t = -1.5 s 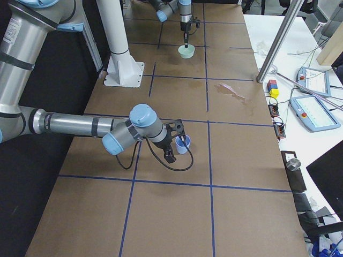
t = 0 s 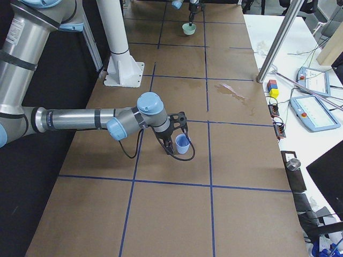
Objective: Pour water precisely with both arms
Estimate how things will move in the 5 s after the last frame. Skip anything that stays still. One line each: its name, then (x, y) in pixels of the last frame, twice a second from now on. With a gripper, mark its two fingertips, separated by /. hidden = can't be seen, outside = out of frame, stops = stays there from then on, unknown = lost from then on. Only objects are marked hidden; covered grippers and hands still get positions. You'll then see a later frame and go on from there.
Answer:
robot's left gripper: (190, 30)/(190, 30) (188, 31)/(188, 31) (190, 27)/(188, 29) (195, 16)/(194, 19) (197, 4)/(195, 8) outside/(192, 1) outside/(187, 0) outside/(187, 1) outside/(185, 1) stops
robot's right gripper: (169, 135)/(172, 152) (167, 137)/(171, 154) (168, 138)/(172, 155) (167, 141)/(170, 157) (167, 143)/(172, 160) (168, 145)/(172, 162) (166, 149)/(170, 166) (164, 152)/(167, 170) (163, 153)/(166, 171) (162, 154)/(165, 172) (159, 156)/(161, 174)

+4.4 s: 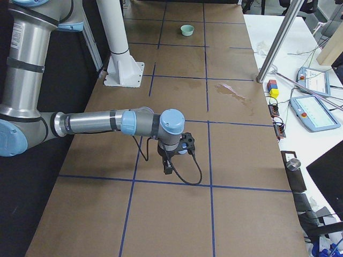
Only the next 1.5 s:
robot's right gripper: (162, 153)/(166, 171) (159, 156)/(162, 174) (157, 158)/(160, 176) (158, 161)/(160, 179)

